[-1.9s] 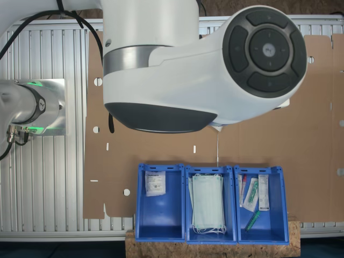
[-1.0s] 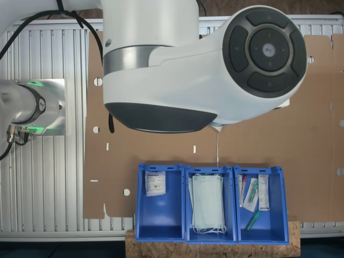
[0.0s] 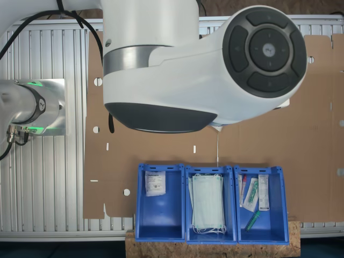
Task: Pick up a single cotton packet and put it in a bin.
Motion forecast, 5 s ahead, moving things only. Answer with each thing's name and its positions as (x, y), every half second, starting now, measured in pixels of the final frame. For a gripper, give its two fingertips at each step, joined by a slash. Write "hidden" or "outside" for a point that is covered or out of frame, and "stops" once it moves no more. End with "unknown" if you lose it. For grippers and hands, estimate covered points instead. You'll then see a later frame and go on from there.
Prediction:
gripper: (220, 107)/(180, 113) (220, 107)/(180, 113) (220, 107)/(180, 113) (221, 107)/(182, 113) (231, 108)/(197, 114) (235, 105)/(206, 111) (238, 103)/(212, 109) (239, 103)/(214, 110) (238, 104)/(214, 110) (234, 105)/(211, 111) (228, 106)/(205, 112)

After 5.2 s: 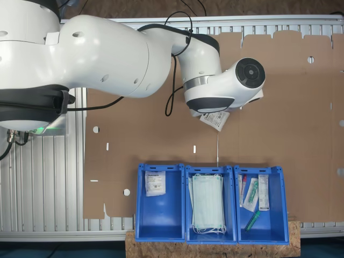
gripper: (227, 108)/(204, 114) (228, 114)/(205, 120) (224, 115)/(203, 121) stops

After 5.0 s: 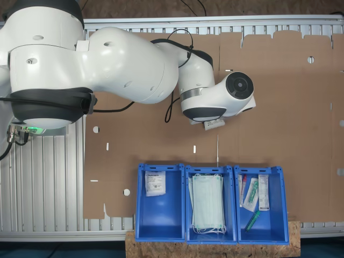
gripper: (225, 116)/(203, 122) (225, 116)/(203, 122) (225, 116)/(203, 122) (225, 116)/(203, 122) (225, 116)/(203, 122) (217, 118)/(211, 119) (216, 118)/(213, 119) (216, 118)/(213, 119) (216, 117)/(212, 118) (217, 115)/(213, 116) (193, 125)/(188, 126)

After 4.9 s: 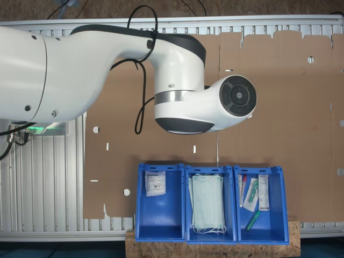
gripper: (198, 122)/(194, 123) (176, 141)/(171, 142) (168, 170)/(163, 171) (164, 199)/(160, 199) (166, 206)/(161, 206) (168, 207)/(163, 208) (168, 207)/(163, 208) (167, 210)/(162, 210) (166, 210)/(162, 210) (172, 209)/(157, 211) (177, 209)/(151, 211)

